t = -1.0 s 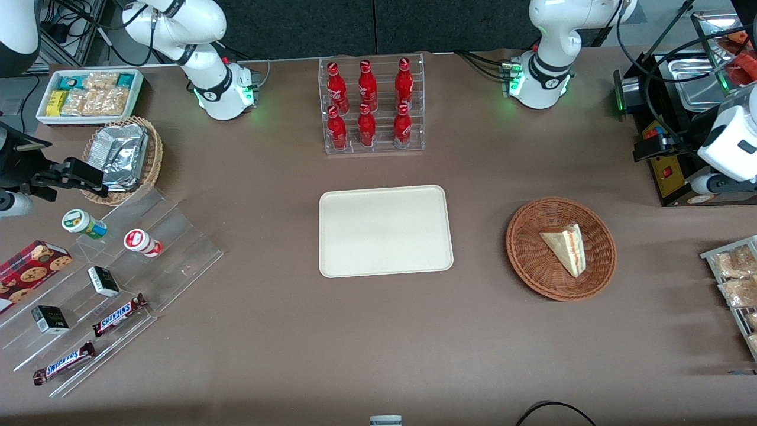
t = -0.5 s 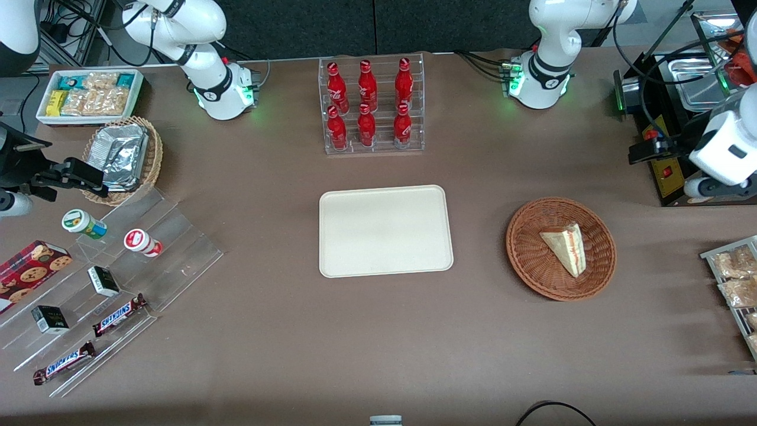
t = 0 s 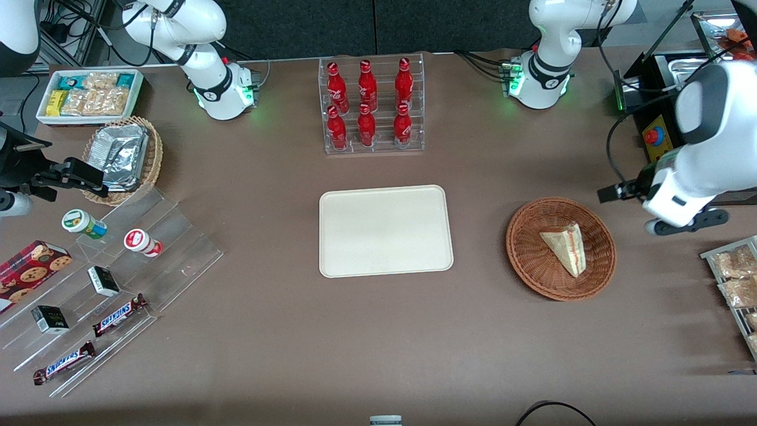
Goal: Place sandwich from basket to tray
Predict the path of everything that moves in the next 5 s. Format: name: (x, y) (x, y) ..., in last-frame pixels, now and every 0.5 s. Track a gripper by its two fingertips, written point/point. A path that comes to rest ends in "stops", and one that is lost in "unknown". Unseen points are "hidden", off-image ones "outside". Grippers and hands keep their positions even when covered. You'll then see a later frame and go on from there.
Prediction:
triangular wrapped sandwich: (567, 247) (567, 247) (567, 247) (567, 247) (567, 247) (567, 247) (531, 239) (457, 226) (407, 226) (388, 228) (388, 230)
gripper: (601, 199)/(640, 190) (584, 224)/(617, 210) (572, 237)/(599, 221) (558, 248)/(584, 232) (555, 245)/(576, 232) (565, 239)/(573, 233) (531, 227)/(538, 224) (448, 206)/(455, 204) (398, 209)/(405, 208) (385, 213)/(392, 212) (389, 218)/(395, 218)

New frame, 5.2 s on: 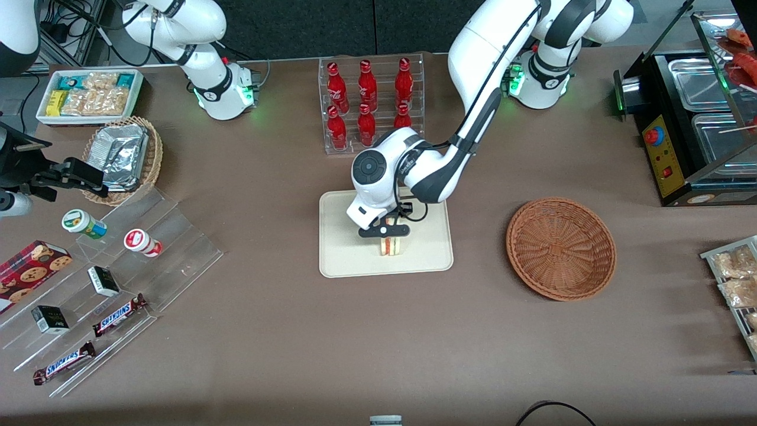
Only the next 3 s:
gripper: (388, 219)/(394, 219) (381, 220)/(402, 218) (376, 220)/(407, 218) (380, 213)/(412, 209) (430, 225)/(466, 214) (481, 236)/(518, 222) (541, 215)/(581, 203)

